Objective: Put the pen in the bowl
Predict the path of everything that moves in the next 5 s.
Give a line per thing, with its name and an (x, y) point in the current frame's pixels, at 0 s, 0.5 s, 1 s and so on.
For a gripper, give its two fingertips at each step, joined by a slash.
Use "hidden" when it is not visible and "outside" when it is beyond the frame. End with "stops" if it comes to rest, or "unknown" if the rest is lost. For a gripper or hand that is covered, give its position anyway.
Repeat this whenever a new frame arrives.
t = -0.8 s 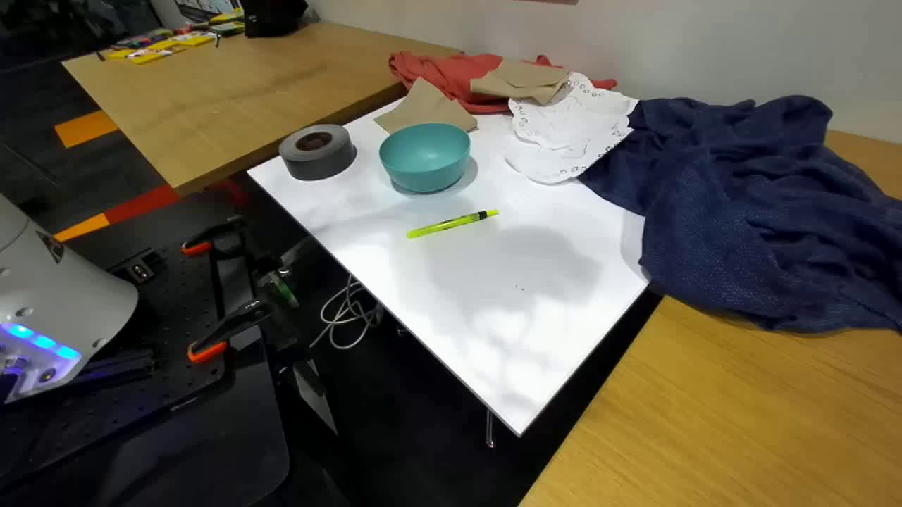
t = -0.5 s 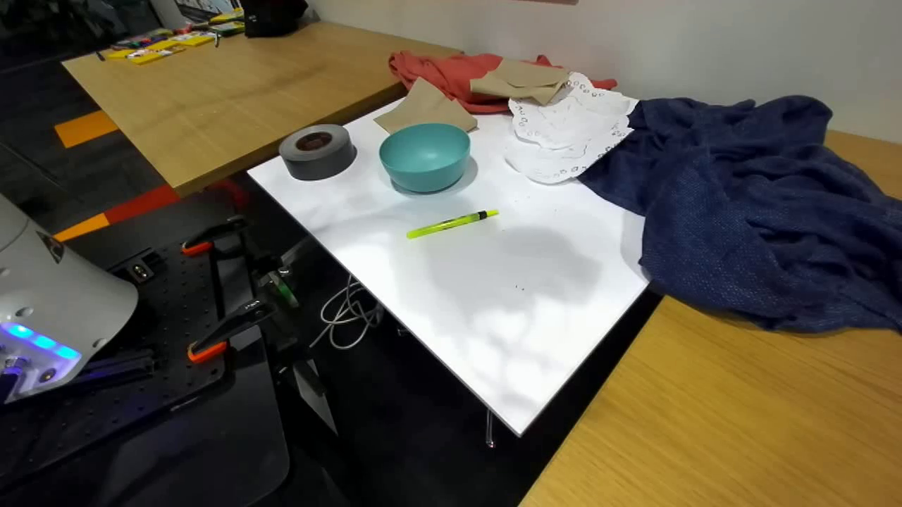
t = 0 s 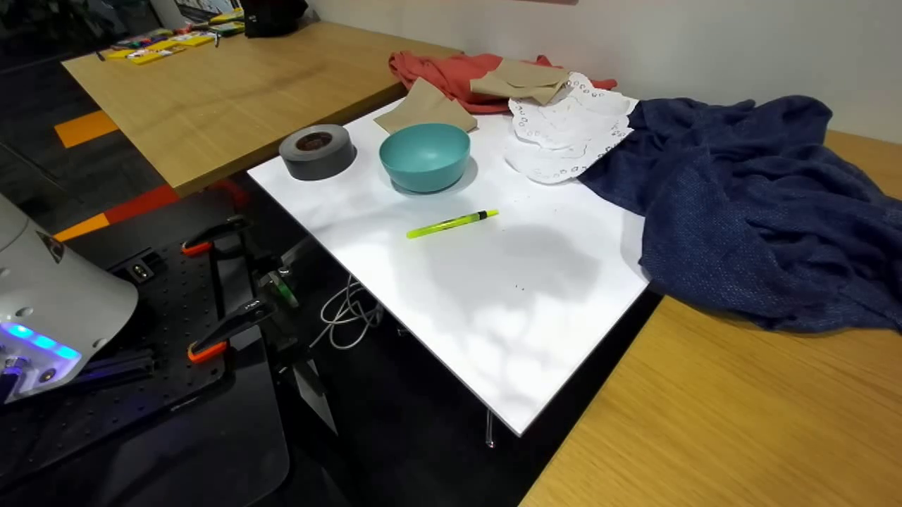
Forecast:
yellow-green highlighter pen: (452, 224) (452, 224) (452, 224) (452, 224) (452, 224) (452, 224) (452, 224) (452, 224) (452, 224) (456, 224) (474, 171)
gripper: outside outside (457, 99)/(428, 73) (465, 153)/(439, 125) (457, 169)/(434, 140) (459, 182)/(436, 154) (464, 213)/(443, 184) (467, 232)/(447, 202) (465, 238)/(452, 218) (464, 227)/(460, 221) (489, 181)/(485, 176)

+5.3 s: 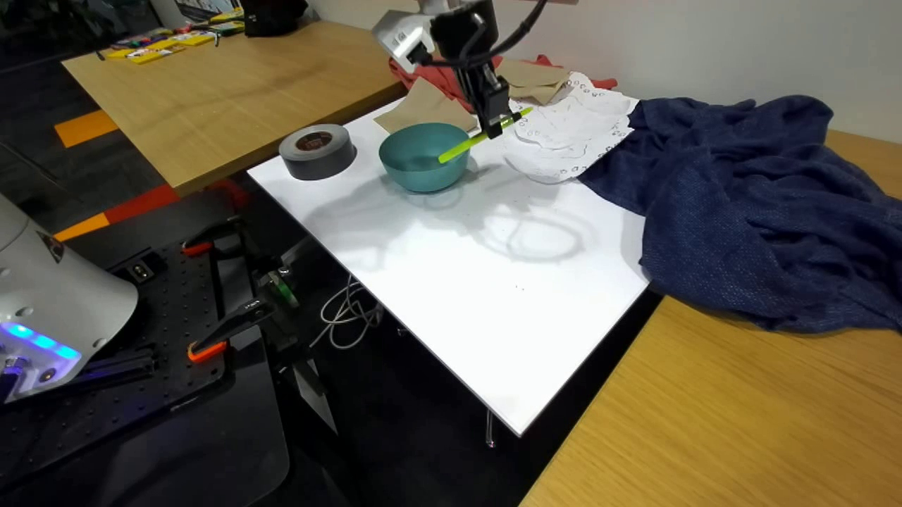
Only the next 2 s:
yellow-green highlighter pen: (485, 135) (460, 98) (444, 106) (444, 146) (433, 145)
gripper: (495, 133)/(490, 129) (466, 85)/(460, 82) (452, 93)/(445, 90) (459, 109)/(439, 98) (465, 108)/(430, 90)

